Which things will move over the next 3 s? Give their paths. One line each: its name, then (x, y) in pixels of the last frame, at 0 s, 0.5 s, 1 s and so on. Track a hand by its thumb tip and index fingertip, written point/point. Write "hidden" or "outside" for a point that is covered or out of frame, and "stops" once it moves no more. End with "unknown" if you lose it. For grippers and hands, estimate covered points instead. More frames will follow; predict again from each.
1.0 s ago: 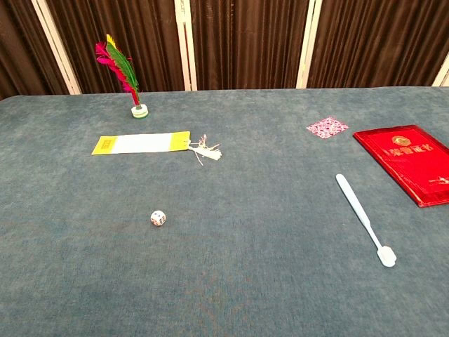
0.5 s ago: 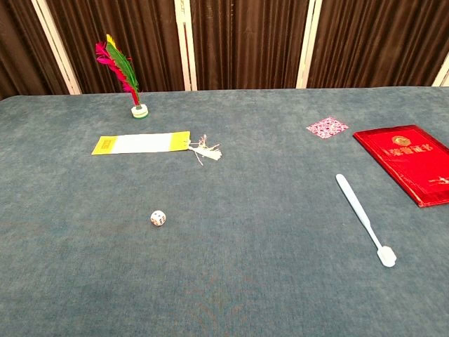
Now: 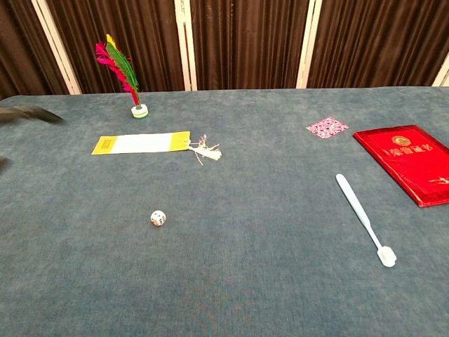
five-fingered robot hand: (7, 161)/(63, 121) (100, 206)/(151, 187) (112, 225)/(158, 207) (111, 229)/(154, 212) (98, 212)/(141, 196) (85, 185)/(127, 168) outside

